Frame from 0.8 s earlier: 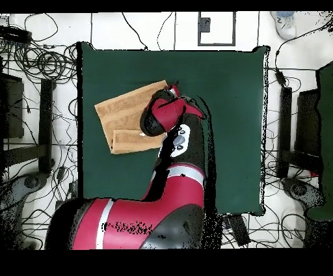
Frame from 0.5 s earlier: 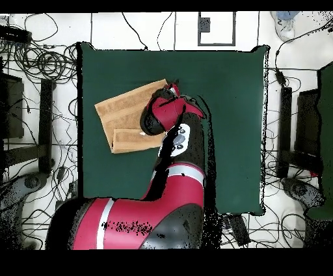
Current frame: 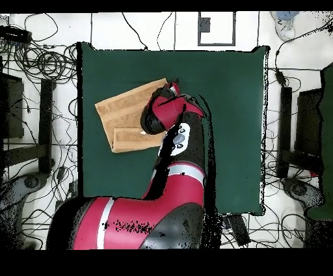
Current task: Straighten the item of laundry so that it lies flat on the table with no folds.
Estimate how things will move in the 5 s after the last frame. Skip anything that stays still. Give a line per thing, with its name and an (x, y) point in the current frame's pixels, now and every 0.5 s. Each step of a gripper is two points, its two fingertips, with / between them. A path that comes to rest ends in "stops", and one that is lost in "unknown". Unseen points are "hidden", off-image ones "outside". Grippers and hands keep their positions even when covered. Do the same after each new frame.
gripper: (169, 84)/(177, 80) (174, 78)/(183, 74) (178, 74)/(187, 70) (178, 75)/(188, 75) (169, 99)/(179, 100) (163, 115)/(172, 116) (154, 118)/(163, 121) (148, 118)/(156, 122) (143, 121)/(152, 125) (144, 127)/(153, 129) (155, 131)/(165, 132)

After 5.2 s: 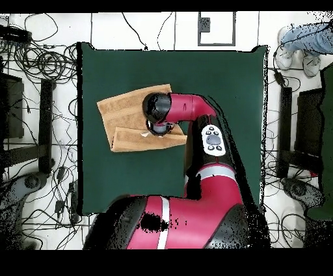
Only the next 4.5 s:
tan towel: (142, 120) (142, 120) (142, 120) (142, 120) (139, 121) (138, 125) (136, 129) (133, 131) (131, 133) (129, 135)
gripper: (158, 129)/(168, 129) (159, 131)/(169, 133) (159, 132)/(168, 135) (155, 136)/(163, 141) (148, 142)/(155, 147) (140, 148)/(146, 154) (129, 152)/(136, 159) (125, 154)/(131, 161) (121, 155)/(127, 163) (119, 163)/(126, 170)

